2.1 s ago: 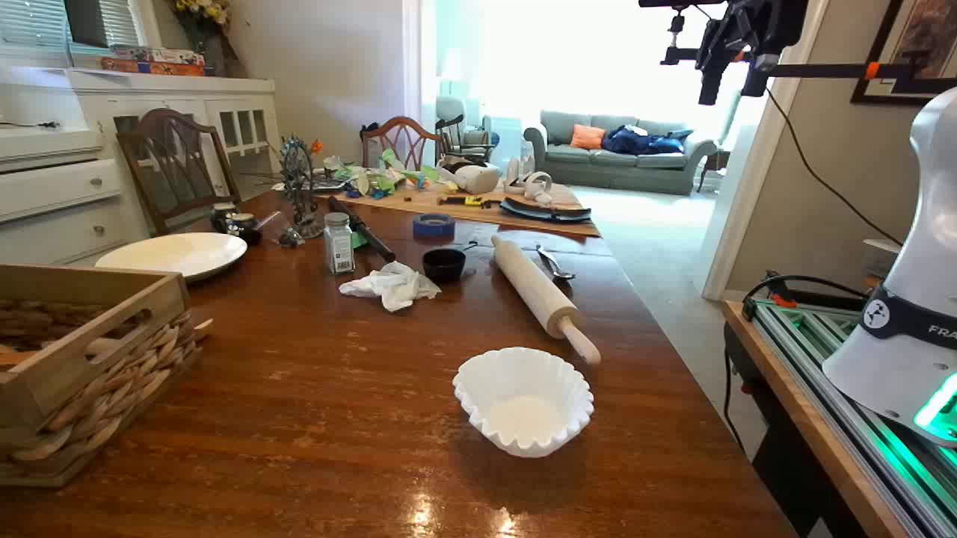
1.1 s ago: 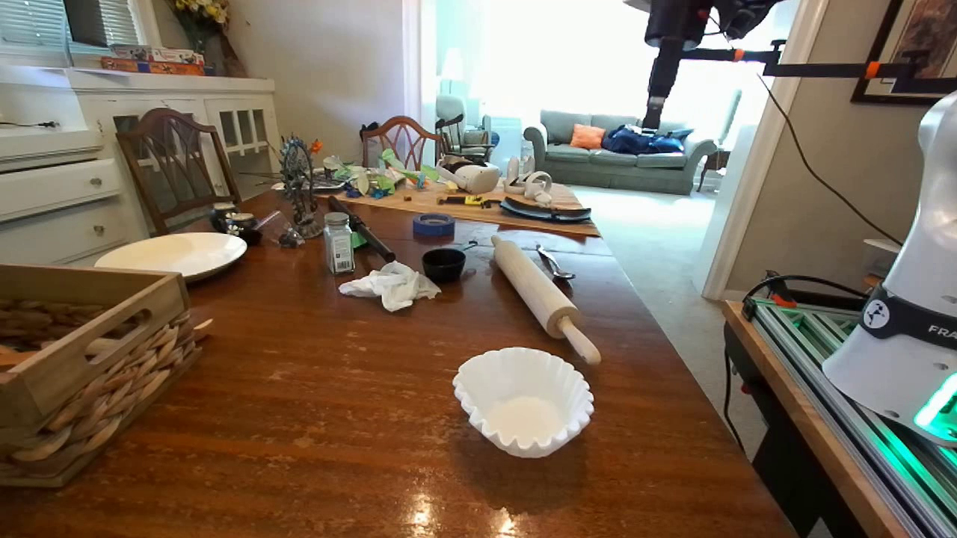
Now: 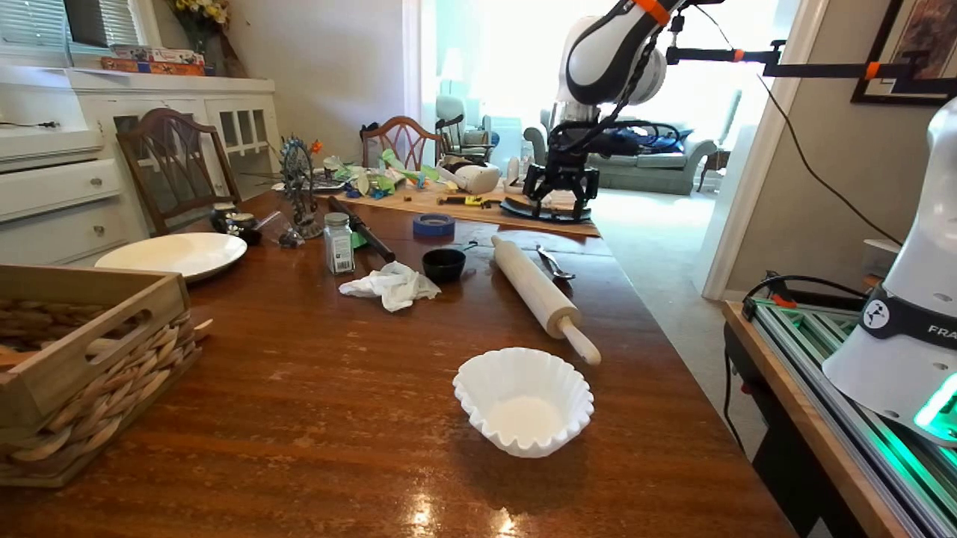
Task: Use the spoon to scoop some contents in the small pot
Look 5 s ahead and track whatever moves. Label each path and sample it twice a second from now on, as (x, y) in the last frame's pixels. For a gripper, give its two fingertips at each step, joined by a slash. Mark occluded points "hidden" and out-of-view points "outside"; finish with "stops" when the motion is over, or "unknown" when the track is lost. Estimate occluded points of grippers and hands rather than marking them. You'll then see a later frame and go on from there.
metal spoon: (555, 265) (555, 265) (555, 265) (555, 265) (555, 265) (563, 250) (573, 232) (542, 198) (484, 189) (472, 197) (468, 206)
gripper: (574, 219)/(537, 219) (582, 238)/(543, 238) (580, 241)/(541, 242) (574, 250)/(536, 252) (560, 260)/(536, 261) (548, 259)/(540, 259) (566, 233)/(558, 233) (548, 195)/(540, 194) (489, 182)/(481, 179) (479, 193)/(472, 190) (477, 197)/(469, 194)

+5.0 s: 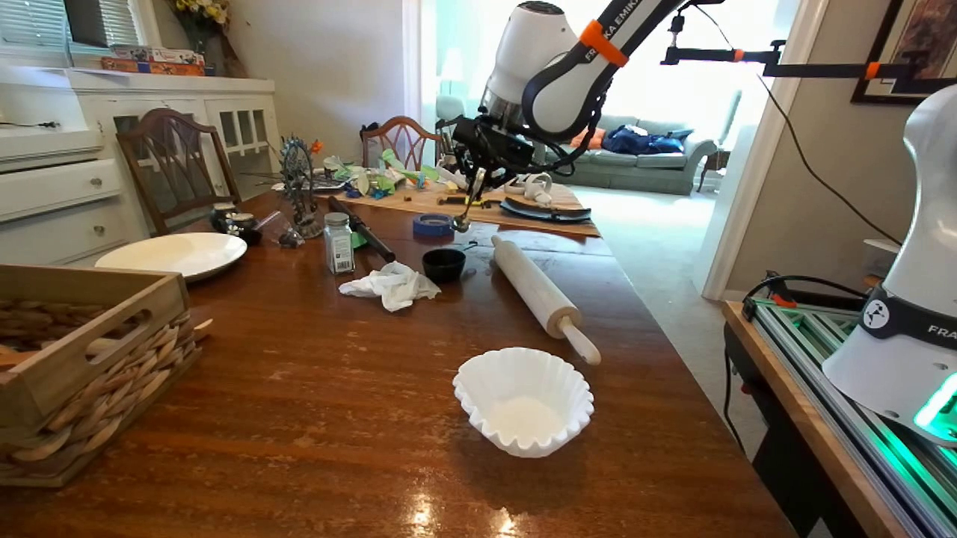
metal spoon: (468, 206) (453, 216) (439, 224) (433, 218) (438, 223) (444, 230) (443, 237) (445, 242) (447, 240) (450, 234) (455, 233)
gripper: (477, 197)/(469, 194) (453, 207)/(445, 205) (445, 208)/(437, 205) (439, 203)/(431, 200) (445, 203)/(437, 200) (453, 209)/(446, 206) (448, 215)/(441, 212) (446, 222)/(438, 220) (449, 228)/(442, 226) (457, 220)/(449, 217) (459, 227)/(451, 224)

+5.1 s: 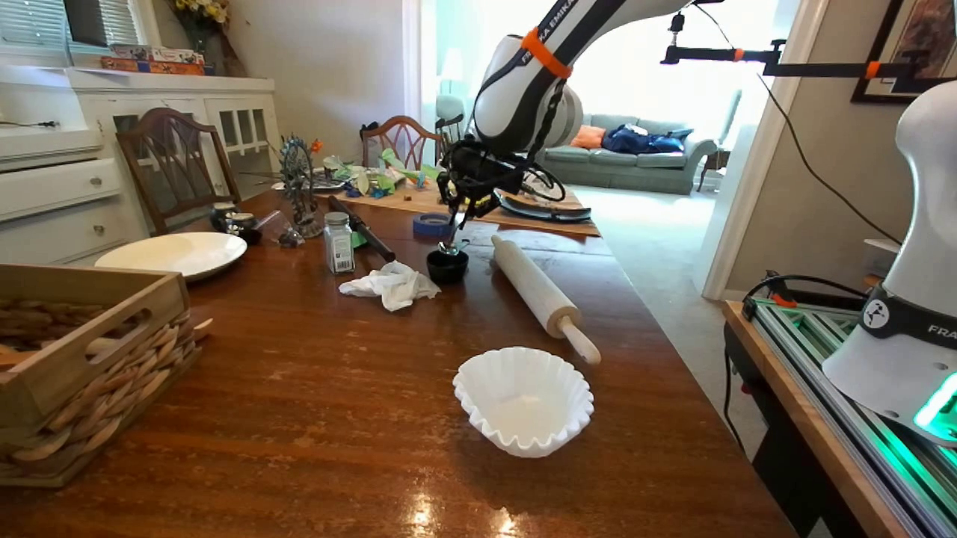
metal spoon: (456, 233) (477, 230) (498, 227) (519, 224) (527, 228) (527, 232) (531, 234) (540, 237) stops
gripper: (460, 228)/(452, 225) (488, 222)/(480, 220) (511, 228)/(504, 226) (534, 227)/(528, 225) (541, 234)/(538, 232) (541, 239)/(539, 238) (543, 239)/(541, 237) (556, 241)/(553, 239) (558, 241)/(555, 238) (551, 219)/(538, 207) (543, 197)/(513, 183)

